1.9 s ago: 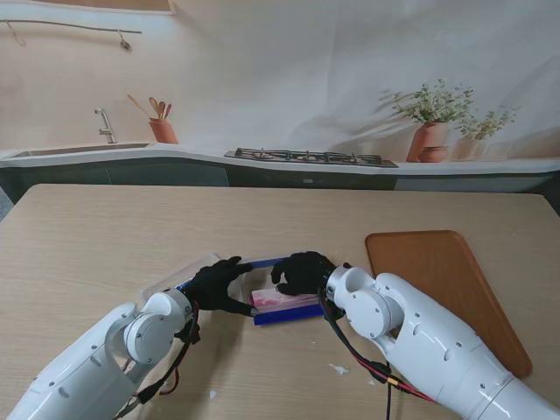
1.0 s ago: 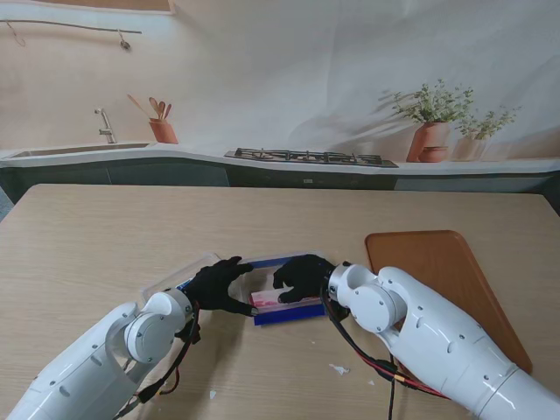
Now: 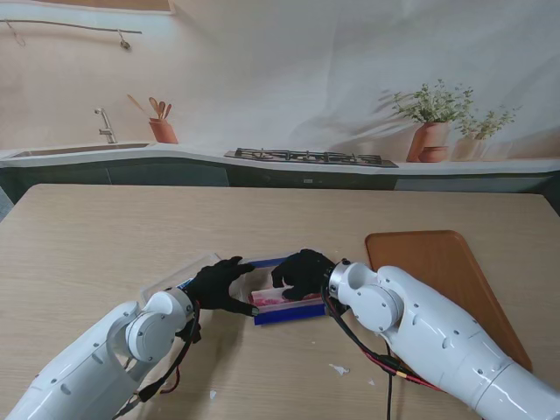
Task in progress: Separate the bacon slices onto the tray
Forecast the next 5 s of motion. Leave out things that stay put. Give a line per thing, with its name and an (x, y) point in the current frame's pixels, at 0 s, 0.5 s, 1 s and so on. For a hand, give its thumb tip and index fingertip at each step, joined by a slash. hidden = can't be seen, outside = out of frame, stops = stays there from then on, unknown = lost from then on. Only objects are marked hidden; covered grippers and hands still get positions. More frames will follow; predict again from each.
pink bacon slice: (286, 296) (289, 287) (293, 260) (357, 246) (407, 255) (400, 255) (408, 250) (413, 248) (413, 251) (412, 260) (412, 262)
right black-gloved robot hand: (283, 294)/(277, 286) (283, 281)/(278, 272) (289, 258)/(285, 248) (353, 244)/(348, 234) (404, 254)/(400, 245) (396, 255)/(391, 246) (405, 251)/(400, 241) (409, 248)/(404, 238) (410, 251)/(404, 237) (411, 266)/(404, 237) (390, 259)/(380, 228)

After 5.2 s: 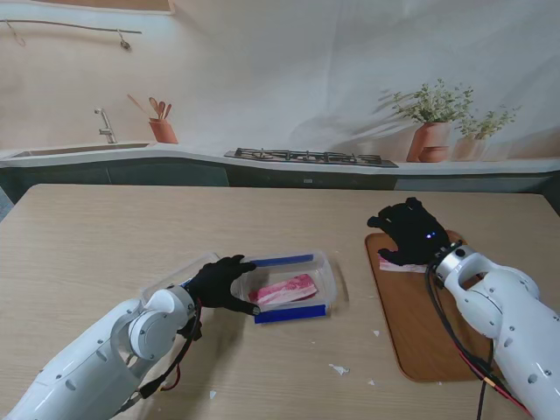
right black-gloved robot hand: (379, 252)/(367, 223) (306, 259)/(298, 243) (283, 276)/(276, 266) (280, 282)/(275, 274) (281, 288)/(276, 283) (283, 288)/(277, 282) (283, 288)/(275, 281) (282, 288)/(270, 283) stops

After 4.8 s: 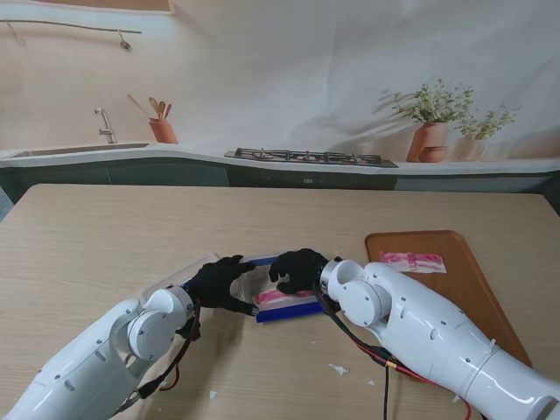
pink bacon slice: (286, 294) (288, 296) (290, 294) (290, 296) (291, 295) (292, 294) (292, 280) (294, 270) (311, 250) (366, 257) (409, 290)
right black-gloved robot hand: (277, 287)/(273, 280) (281, 292)/(277, 287) (282, 291)/(279, 285) (282, 296)/(277, 288) (284, 295)/(278, 288) (286, 295)/(278, 288) (290, 276)/(281, 266) (291, 267)/(283, 258) (310, 247)/(302, 239) (364, 254)/(356, 245) (406, 286)/(395, 278)

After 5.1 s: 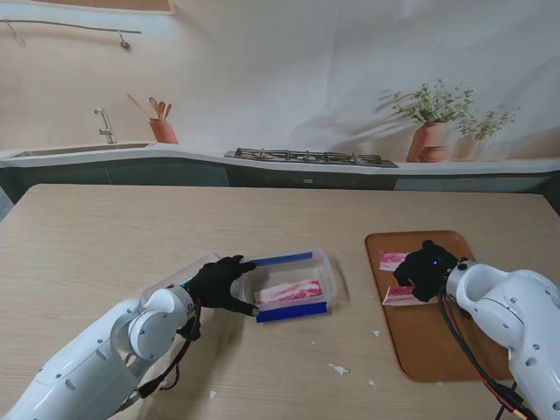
right black-gloved robot hand: (413, 292)/(402, 284) (409, 287)/(396, 275) (405, 282)/(390, 265) (401, 277)/(384, 255) (353, 277)/(340, 262) (304, 277)/(295, 268) (283, 279)/(276, 273) (283, 285)/(277, 281) (283, 291)/(279, 286) stops

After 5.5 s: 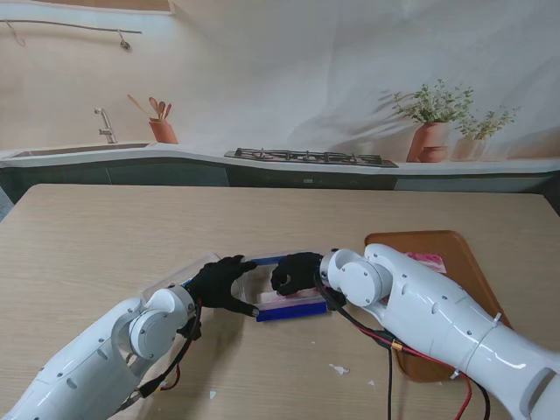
pink bacon slice: (291, 297) (291, 298) (291, 298) (291, 296) (292, 296) (292, 296) (292, 298) (292, 297) (294, 292) (300, 270) (334, 261)
right black-gloved robot hand: (279, 292)/(274, 287) (277, 295)/(276, 288) (285, 297)/(278, 290) (282, 290)/(275, 285) (279, 290)/(275, 285) (282, 296)/(278, 289) (289, 298)/(282, 292) (289, 298)/(281, 291) (290, 290)/(283, 282) (296, 267)/(289, 259) (330, 257)/(323, 249)

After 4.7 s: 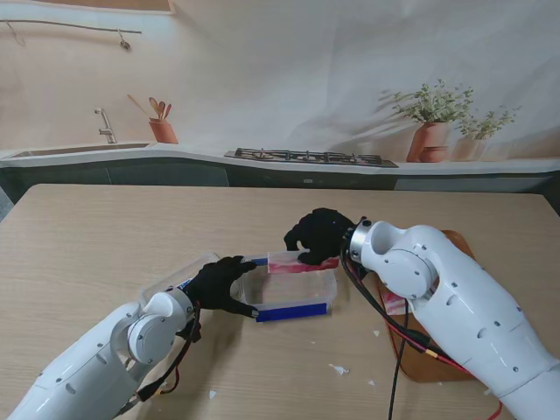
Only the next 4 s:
pink bacon slice: (303, 262) (355, 260) (394, 292) (422, 332) (427, 336) (431, 329) stops
left black-gloved robot hand: (257, 313)/(256, 265) (256, 308)/(254, 260) (256, 294)/(252, 245) (252, 281)/(242, 230) (248, 278)/(237, 227) (246, 276)/(234, 225) (244, 273)/(232, 223) (244, 267)/(231, 220) (246, 264)/(232, 227)
right black-gloved robot hand: (298, 258)/(291, 249) (352, 256)/(344, 249) (389, 289)/(380, 281) (417, 327)/(409, 318) (422, 331)/(412, 320) (426, 322)/(412, 306) (399, 300)/(387, 273) (340, 259)/(338, 231) (315, 249)/(315, 228)

